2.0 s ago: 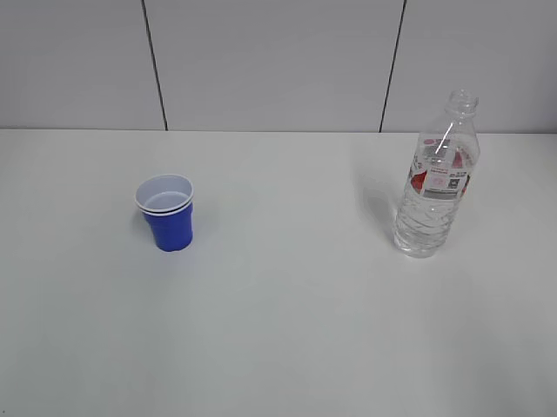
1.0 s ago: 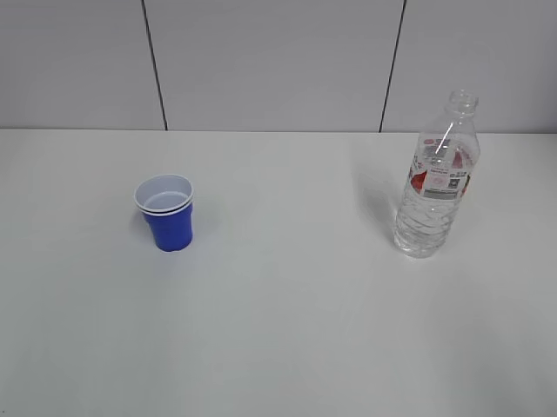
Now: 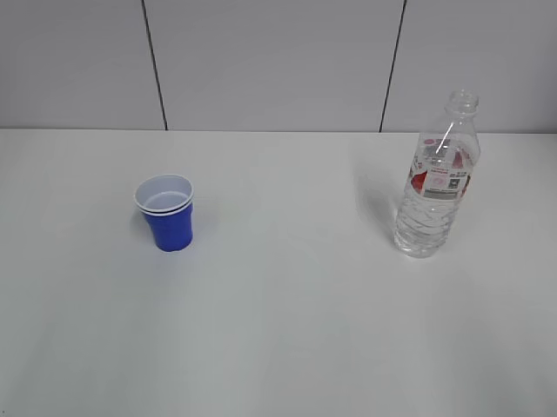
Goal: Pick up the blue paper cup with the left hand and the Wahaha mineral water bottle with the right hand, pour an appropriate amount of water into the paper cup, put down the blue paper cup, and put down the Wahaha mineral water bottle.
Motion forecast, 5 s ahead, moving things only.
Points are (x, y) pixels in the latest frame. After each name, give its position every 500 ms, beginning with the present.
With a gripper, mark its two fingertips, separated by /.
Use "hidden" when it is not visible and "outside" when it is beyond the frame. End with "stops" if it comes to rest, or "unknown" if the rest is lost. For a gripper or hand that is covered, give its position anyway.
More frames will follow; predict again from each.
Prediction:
robot's left gripper: outside outside outside outside (3, 104)/(50, 112) (69, 168)/(110, 181) (83, 192)/(129, 204) (108, 214)/(145, 226) (128, 223)/(166, 236) (144, 224)/(181, 238) (140, 224)/(179, 236)

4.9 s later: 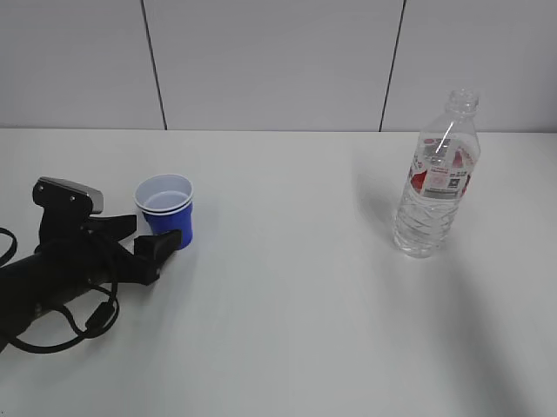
blue paper cup: (166, 212) (166, 212) (166, 211) (166, 210) (168, 209) (167, 207) (169, 208) (168, 203) (160, 184) (151, 168) (147, 163)
robot's left gripper: (140, 227)/(178, 239) (148, 218)/(186, 229) (153, 217)/(190, 228) (156, 210)/(192, 220) (161, 210)/(195, 219) (161, 209)/(194, 218) (163, 210)/(191, 217) (169, 199)/(197, 208) (170, 178)/(197, 196) (149, 163)/(177, 182) (146, 162)/(175, 182)
robot's right gripper: outside outside outside outside outside outside outside outside outside outside (518, 56)/outside

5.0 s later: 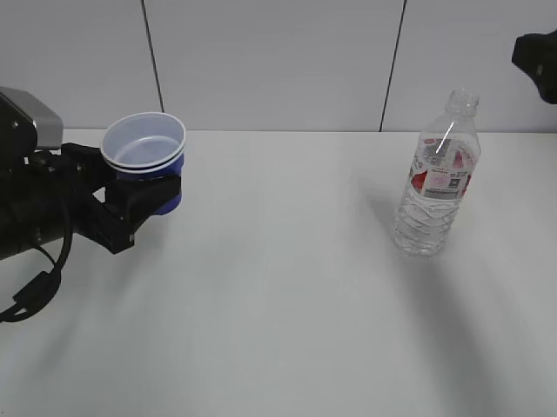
robot's right gripper: (521, 52)/outside (526, 20)/outside (495, 85)/(554, 71) (473, 150)/(528, 140) (452, 179)/(503, 170) (430, 202)/(477, 190) (440, 204)/(495, 194) (439, 187)/(493, 178) (425, 192)/(475, 184) (424, 191)/(475, 186) (424, 187)/(476, 178)

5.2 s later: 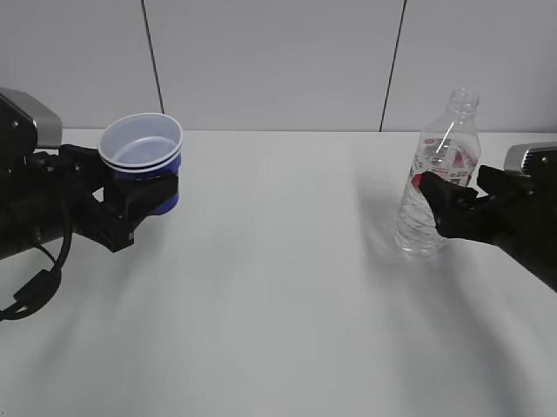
blue paper cup: (144, 163) (144, 163) (144, 163) (144, 163) (144, 163) (144, 163) (144, 163) (144, 163) (143, 163) (145, 161) (183, 169)
clear plastic water bottle: (438, 177) (438, 177) (439, 176) (438, 176) (438, 175) (438, 174) (438, 173) (437, 172) (438, 172) (440, 170) (448, 145)
robot's left gripper: (144, 163)/(172, 181) (144, 163)/(172, 181) (144, 163)/(172, 181) (144, 163)/(172, 181) (144, 163)/(172, 181) (144, 163)/(172, 181) (144, 163)/(172, 181) (144, 163)/(172, 181) (144, 163)/(172, 181) (140, 161)/(169, 178) (187, 168)/(211, 184)
robot's right gripper: (425, 184)/(478, 174) (414, 189)/(465, 180) (413, 179)/(462, 170) (405, 184)/(452, 176) (402, 186)/(447, 178) (401, 184)/(444, 176) (400, 182)/(442, 175) (400, 182)/(441, 174) (403, 181)/(437, 175) (403, 181)/(437, 176) (419, 149)/(455, 144)

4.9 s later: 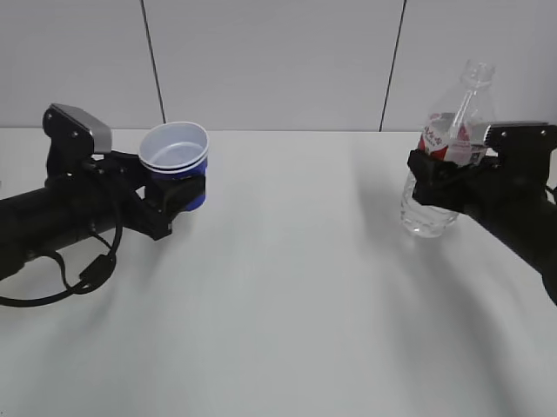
blue paper cup: (176, 166) (223, 185) (263, 199) (276, 186) (289, 184) (295, 191) (297, 197) stops
clear plastic water bottle: (448, 153) (446, 104) (440, 53) (421, 42) (402, 60) (394, 67) (388, 73) (383, 82) (380, 88) (376, 92) (372, 97)
robot's left gripper: (175, 166)/(201, 182) (240, 177)/(255, 197) (271, 202)/(281, 226) (279, 179)/(291, 202) (296, 187)/(308, 212) (296, 189)/(310, 212) (301, 196)/(312, 221) (302, 198)/(313, 224) (302, 195)/(313, 221) stops
robot's right gripper: (414, 159)/(449, 154) (431, 115)/(470, 107) (412, 61)/(450, 38) (393, 61)/(424, 26) (378, 90)/(402, 51) (374, 86)/(396, 45) (373, 89)/(391, 47) (369, 95)/(383, 53) (368, 101)/(378, 58) (368, 102)/(375, 60) (365, 105)/(370, 64)

